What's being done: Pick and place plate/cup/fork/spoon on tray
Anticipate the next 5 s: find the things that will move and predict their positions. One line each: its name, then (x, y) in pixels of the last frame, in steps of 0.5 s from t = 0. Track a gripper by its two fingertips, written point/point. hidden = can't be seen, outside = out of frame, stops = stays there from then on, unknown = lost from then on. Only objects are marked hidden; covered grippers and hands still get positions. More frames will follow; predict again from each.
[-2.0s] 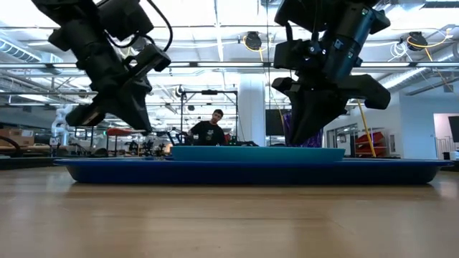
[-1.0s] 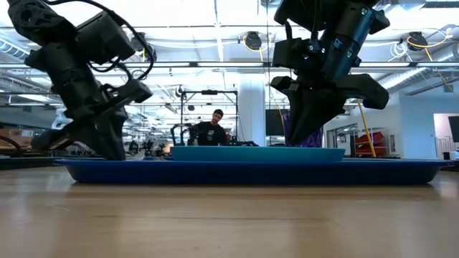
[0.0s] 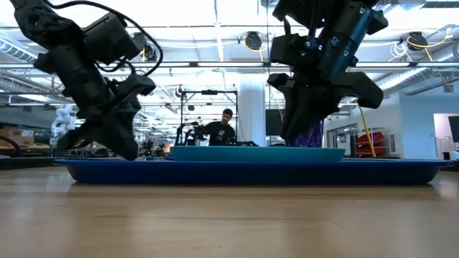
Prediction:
robot's left gripper: (134, 160)/(137, 157) (176, 79)/(176, 77) outside outside outside outside (162, 4)/(162, 4) (161, 15)/(161, 14) (154, 42)/(154, 41) (158, 86)/(158, 86) (157, 130)/(156, 130)
robot's right gripper: (288, 139)/(285, 138) (234, 66)/(233, 65) (199, 48)/(200, 51) (166, 104)/(167, 105) (173, 104)/(174, 105) (170, 136)/(171, 135) (165, 133)/(166, 133) (163, 138)/(163, 137) (174, 145)/(174, 144) (197, 118)/(198, 116) (221, 65)/(223, 66)

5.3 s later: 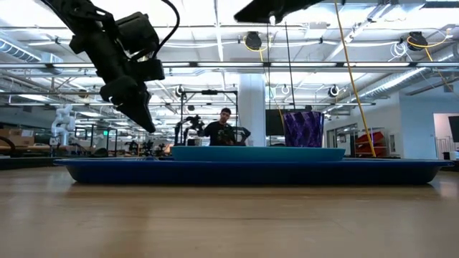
robot's left gripper: (155, 131)/(154, 132) (149, 148)/(149, 148) (157, 149)/(156, 150) (154, 160)/(154, 161) (160, 157)/(160, 158) (161, 158)/(160, 159) (166, 167)/(165, 167) (179, 115)/(179, 115) (149, 137)/(149, 136) (151, 133)/(151, 124) (143, 160)/(143, 154)
robot's right gripper: (233, 20)/(236, 22) outside outside stops

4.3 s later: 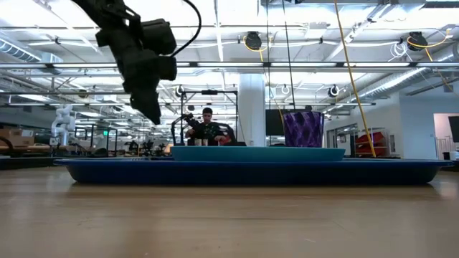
blue tray: (254, 171) (254, 171) (254, 171) (256, 171) (260, 171) (263, 171) stops
robot's left gripper: (158, 125)/(159, 119) (143, 154)/(143, 148) (154, 153)/(154, 147) (148, 161)/(148, 155) (152, 168)/(151, 163) (155, 163)/(154, 158) (157, 159)/(156, 154) (157, 161)/(156, 157) (158, 160)/(157, 158) (161, 159)/(161, 159) (167, 158)/(167, 158)

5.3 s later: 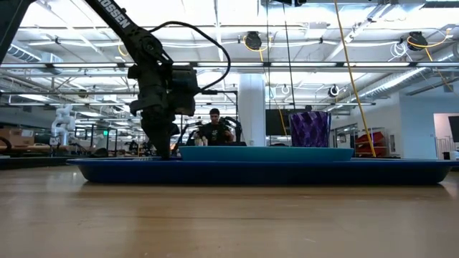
robot's left gripper: (166, 159)/(166, 159) (173, 158)/(173, 158) (173, 159)/(172, 159) (176, 158)/(176, 158) (173, 159)/(171, 159) (176, 159)/(175, 158) (174, 160)/(173, 160) (172, 161)/(170, 161) (178, 152)/(177, 152) (158, 155)/(155, 154) (148, 156)/(143, 155)

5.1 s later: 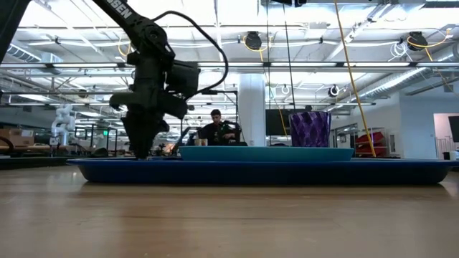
robot's left gripper: (143, 159)/(139, 157) (150, 163)/(146, 161) (153, 162)/(149, 162) (152, 162)/(148, 162) (148, 163)/(144, 163) (147, 163)/(142, 162) (147, 163)/(142, 162) (156, 157)/(151, 156) (155, 157)/(150, 156) stops

